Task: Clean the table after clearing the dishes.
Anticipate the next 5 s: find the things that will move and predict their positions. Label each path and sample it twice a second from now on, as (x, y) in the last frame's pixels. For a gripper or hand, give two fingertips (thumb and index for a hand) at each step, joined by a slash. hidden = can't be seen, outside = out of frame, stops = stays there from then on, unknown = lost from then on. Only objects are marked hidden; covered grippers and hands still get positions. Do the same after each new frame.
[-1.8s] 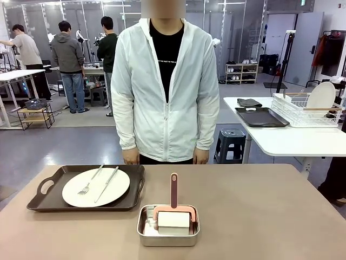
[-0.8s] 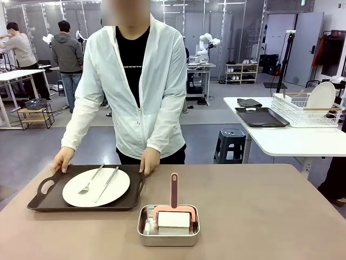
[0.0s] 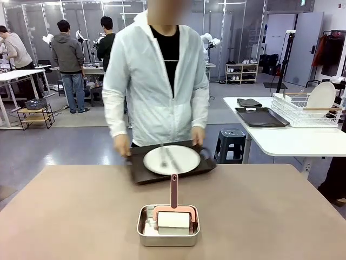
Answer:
dark brown tray: (170, 162) (206, 142) (241, 121) (257, 114) (259, 115) (261, 116) stops
white plate: (172, 160) (206, 140) (240, 120) (255, 112) (258, 113) (260, 114) stops
metal fork: (163, 155) (200, 138) (237, 120) (253, 114) (255, 115) (257, 116) (258, 116) (258, 116) (258, 116) (258, 114) (259, 109)
metal knife: (172, 160) (206, 140) (240, 120) (254, 112) (256, 113) (258, 114) stops
dark gray cloth: (249, 103) (249, 103) (249, 103) (249, 103) (249, 103) (249, 103) (249, 103) (249, 103) (249, 103) (249, 95) (251, 88)
hand on the left: (128, 155)/(123, 158) (181, 143)/(176, 147) (234, 131)/(230, 135) (257, 125)/(252, 130) (258, 124)/(255, 128) (259, 122)/(258, 127) (261, 118)/(260, 123) (262, 114)/(260, 118) (262, 114)/(258, 117) (264, 111)/(261, 114) (265, 105)/(264, 108)
hand on the right: (194, 145)/(200, 147) (209, 128)/(214, 129) (224, 111)/(228, 110) outside outside outside outside (241, 101)/(245, 101) (240, 104)/(244, 105) (241, 94)/(246, 94) (244, 84)/(249, 82)
robot's left gripper: outside outside (9, 126)/(8, 134) (81, 158)/(79, 151) (86, 161)/(84, 154) (94, 168)/(93, 158) (135, 178)/(135, 166) (156, 167)/(158, 156) (169, 171)/(171, 163) (173, 180)/(173, 172) (175, 186)/(175, 178)

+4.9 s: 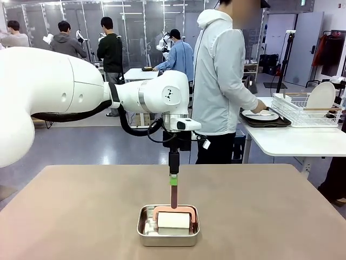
metal fork: (259, 112) (259, 95) (260, 84) (261, 83) (261, 82) (261, 82) (273, 76) (280, 85) (284, 96) (284, 101) (284, 101)
metal knife: (259, 115) (259, 115) (259, 115) (259, 115) (259, 115) (259, 115) (259, 115) (259, 115) (259, 115) (259, 115) (260, 106)
dark gray cloth: (249, 88) (258, 88) (263, 89) (262, 86) (262, 86) (262, 87) hidden hidden hidden hidden hidden
pink lint roller: (174, 205) (174, 205) (174, 205) (174, 203) (174, 183) (143, 156) (126, 164) (122, 169) (118, 176) (113, 189) (104, 197)
hand on the left: (266, 108)/(265, 110) (262, 96)/(262, 100) (260, 88)/(260, 92) (262, 84)/(263, 88) (262, 83)/(263, 86) (259, 83)/(260, 86) (272, 77)/(274, 80) (279, 81)/(281, 84) (274, 95)/(273, 99) (261, 112)/(257, 115) (263, 104)/(261, 107)
hand on the right: (243, 84)/(248, 82) (248, 83)/(254, 82) (252, 83)/(259, 83) (252, 81)/(260, 80) (251, 80)/(260, 78) (252, 81)/(261, 81) outside outside outside outside outside
robot's left gripper: (174, 185)/(174, 177) (175, 194)/(175, 186) (175, 195)/(175, 194) (175, 196)/(175, 194) (176, 177)/(175, 175) (144, 139)/(140, 138) (121, 156)/(116, 156) (121, 154)/(116, 154) (110, 165)/(105, 167) (106, 181)/(102, 183) (100, 188)/(97, 191)

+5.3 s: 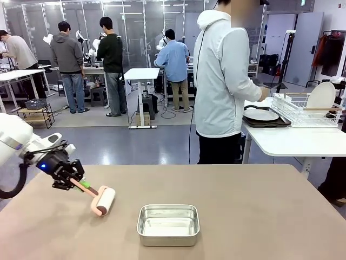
white plate: (261, 114) (261, 114) (261, 114) (261, 114) (261, 114) (261, 114) (260, 114) (260, 114) (259, 112) (256, 104) (266, 108)
metal knife: (263, 92) (263, 89) (262, 86) (262, 87) (265, 82) (279, 79) (283, 90) (283, 96) (282, 99) stops
dark gray cloth: (256, 87) (265, 93) (265, 87) (261, 91) (260, 87) hidden hidden hidden hidden (262, 100) (263, 100)
pink lint roller: (96, 198) (64, 199) (40, 199) (36, 191) (37, 177) (37, 177) (48, 174) (75, 165) (115, 168) (149, 180) (150, 184)
hand on the left: (267, 89)/(269, 92) (263, 88)/(263, 93) (261, 86)/(261, 90) (260, 87)/(260, 91) (264, 81)/(265, 85) (280, 76)/(281, 81) (280, 89)/(279, 94) (271, 107)/(267, 111) (263, 115)/(258, 118) (257, 101)/(255, 106) (262, 104)/(260, 109)
hand on the right: outside (256, 87)/(263, 90) (255, 81)/(264, 80) (255, 84)/(261, 86) (253, 81)/(260, 81) outside outside outside outside outside (256, 97)/(263, 98)
robot's left gripper: (88, 188)/(85, 192) (52, 190)/(48, 194) (31, 189)/(26, 191) (29, 182)/(23, 184) (32, 162)/(26, 163) (30, 166)/(24, 167) (31, 166)/(25, 167) (43, 160)/(37, 160) (112, 156)/(109, 153) (149, 172)/(148, 167) (147, 174)/(145, 169)

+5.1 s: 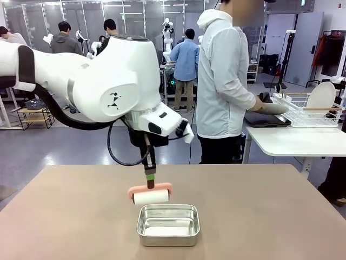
white plate: (268, 108) (284, 98) (301, 88) (308, 92) (314, 100) stops
dark gray cloth: (263, 100) (259, 100) (254, 100) hidden hidden hidden hidden (241, 103) (242, 103) (244, 105) (245, 106)
pink lint roller: (150, 185) (158, 193) (167, 201) (168, 203) stops
hand on the left: (263, 105)/(261, 109) (282, 95)/(280, 100) (302, 85)/(299, 91) (312, 86)/(309, 91) (320, 89)/(316, 94) (320, 90)/(317, 95) (317, 93)/(316, 99) (292, 118)/(289, 124) (249, 130)/(245, 136) (238, 139)/(232, 143) (236, 137)/(230, 141)
hand on the right: (256, 97)/(263, 98) outside outside outside outside outside outside outside outside outside (236, 100)/(240, 99)
robot's left gripper: (150, 176)/(149, 172) (165, 197)/(165, 192) (168, 197)/(168, 192) (169, 196)/(169, 192) (168, 197)/(169, 194) (168, 198)/(168, 192) (167, 193)/(167, 182) (167, 192)/(167, 178) stops

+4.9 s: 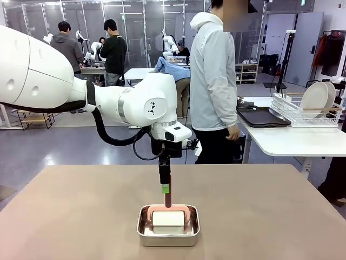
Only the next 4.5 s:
hand on the left: (237, 136)/(231, 140) (234, 138)/(228, 142) (235, 137)/(229, 141) (223, 139)/(218, 143) (178, 144)/(174, 148) (138, 141)/(136, 146) (137, 144)/(136, 148) (151, 153)/(149, 158) (148, 160)/(146, 164) (141, 162)/(138, 167)
hand on the right: (236, 100)/(240, 99) outside outside outside (217, 135)/(221, 138) (191, 141)/(193, 145) (190, 147)/(192, 151) (202, 157)/(205, 161) (202, 162)/(204, 166) (196, 163)/(199, 168)
robot's left gripper: (166, 193)/(167, 178) (166, 176)/(163, 164) (114, 116)/(106, 123) (15, 108)/(20, 129) outside outside stops

